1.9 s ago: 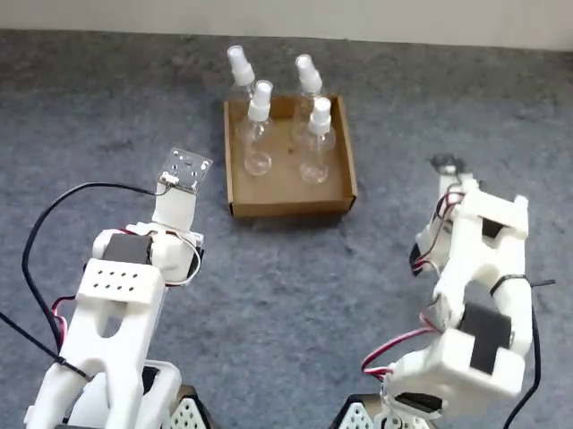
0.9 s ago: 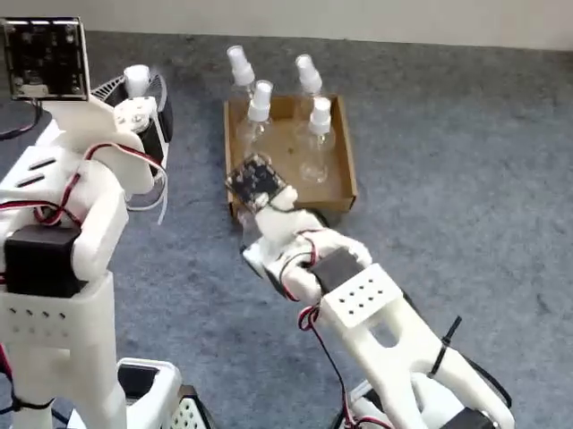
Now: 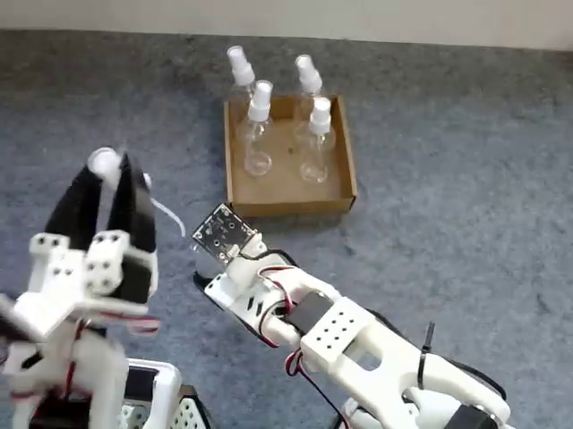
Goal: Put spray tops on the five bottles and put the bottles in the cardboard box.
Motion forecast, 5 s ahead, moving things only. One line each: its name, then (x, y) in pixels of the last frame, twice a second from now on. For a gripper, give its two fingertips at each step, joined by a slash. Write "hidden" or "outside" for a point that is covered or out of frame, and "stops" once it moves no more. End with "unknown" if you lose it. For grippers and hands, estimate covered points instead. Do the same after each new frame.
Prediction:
white spray top with tube: (125, 181) (149, 179) (149, 181) (151, 184) (160, 187) (189, 198) (230, 214) (240, 211) stops
clear plastic bottle: (215, 267) (215, 267) (215, 267) (215, 267) (219, 268) (238, 269) (251, 263) (253, 258) stops
left gripper: (93, 162)/(124, 151) (123, 160)/(150, 149) (121, 164)/(149, 153) (123, 166)/(152, 155) (134, 170)/(163, 161) (167, 176)/(193, 174) (212, 197)/(237, 196) (214, 206)/(241, 209) (206, 192)/(234, 195) (195, 173)/(225, 175) (195, 164)/(224, 166)
right gripper: (195, 273)/(227, 245) (195, 274)/(227, 245) (195, 274)/(227, 245) (195, 274)/(227, 245) (197, 272)/(230, 244) (211, 266)/(246, 239) (231, 263)/(262, 235) (233, 255)/(267, 228) (232, 250)/(267, 226) (230, 246)/(266, 225) (228, 244)/(266, 224)

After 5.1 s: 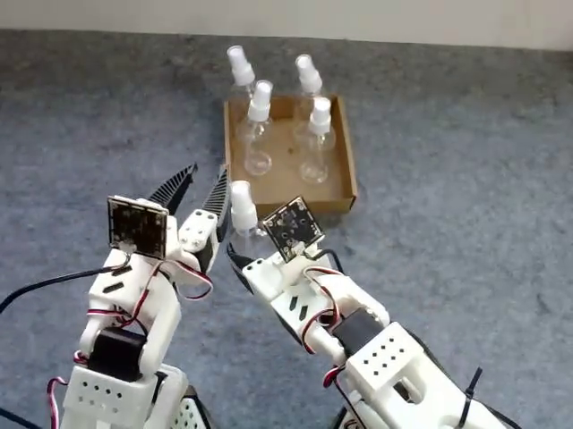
white spray top with tube: (244, 211) (240, 214) (233, 227) (232, 229) (237, 225) (259, 181) (266, 106) (258, 113) (280, 128) (283, 107) (286, 92)
clear plastic bottle: (254, 256) (252, 260) (247, 272) (248, 273) (257, 265) (275, 223) (278, 162) (265, 181) (281, 190) (284, 163) (286, 143)
left gripper: (197, 164)/(226, 166) (187, 163)/(216, 166) (186, 157)/(215, 159) (198, 177)/(227, 181) (203, 189)/(232, 193) (166, 181)/(193, 181) (203, 194)/(244, 207) (233, 204)/(275, 232) (240, 202)/(279, 238) (218, 196)/(247, 214) (200, 190)/(220, 194)
right gripper: (228, 244)/(266, 224) (227, 248)/(264, 228) (223, 260)/(258, 238) (224, 261)/(258, 239) (229, 255)/(265, 233) (247, 218)/(288, 199) (246, 145)/(293, 129) (235, 156)/(283, 143) (247, 165)/(303, 152) (254, 139)/(303, 129) (260, 119)/(303, 112)

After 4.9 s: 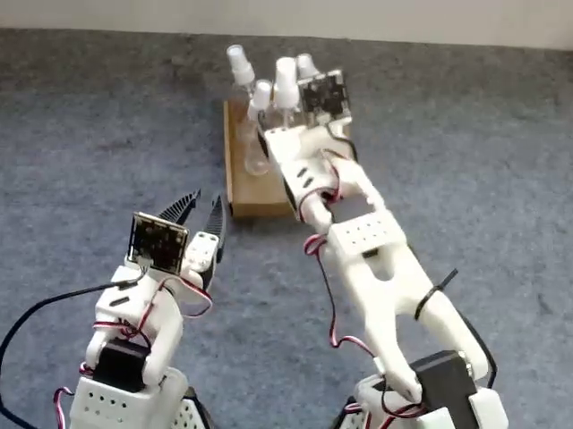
white spray top with tube: (286, 89) (286, 111) (286, 133) (287, 136) (289, 135) (293, 133) (308, 125) (312, 114) (324, 121) (308, 128) (309, 130)
clear plastic bottle: (286, 140) (286, 157) (286, 174) (286, 176) (286, 175) (287, 173) (288, 167) (284, 161) (283, 163) (272, 170) (272, 172)
clear spray bottle with white top: hidden hidden (320, 143) (322, 140) (325, 137) (328, 134) (333, 131) (332, 126) (340, 113) (328, 146) (328, 152)
clear spray bottle with white top: (308, 101) (308, 103) (308, 105) (308, 105) (308, 105) (308, 105) (309, 105) (309, 105) (309, 103) (270, 93) (271, 94)
right gripper: (260, 116)/(303, 109) (262, 136)/(303, 128) (265, 156)/(303, 147) (266, 159)/(308, 149) (267, 157)/(313, 146) (268, 155)/(317, 144) (271, 146)/(324, 137) (271, 146)/(324, 137) (273, 158)/(325, 141) (266, 162)/(316, 144) (284, 163)/(323, 149)

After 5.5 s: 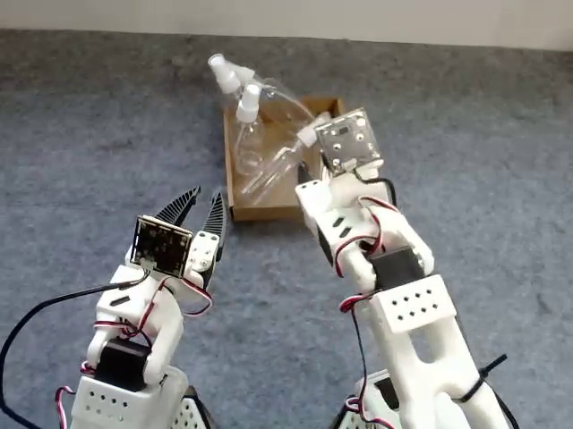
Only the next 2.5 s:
left gripper: (200, 188)/(220, 191) (200, 188)/(220, 191) (86, 186)/(109, 182) (93, 212)/(108, 211) (92, 226)/(105, 219) (133, 260)/(145, 258)
right gripper: (302, 164)/(329, 154) (312, 197)/(338, 188) (325, 221)/(353, 214) (360, 240)/(386, 237) (363, 289)/(387, 286) (363, 300)/(385, 297)

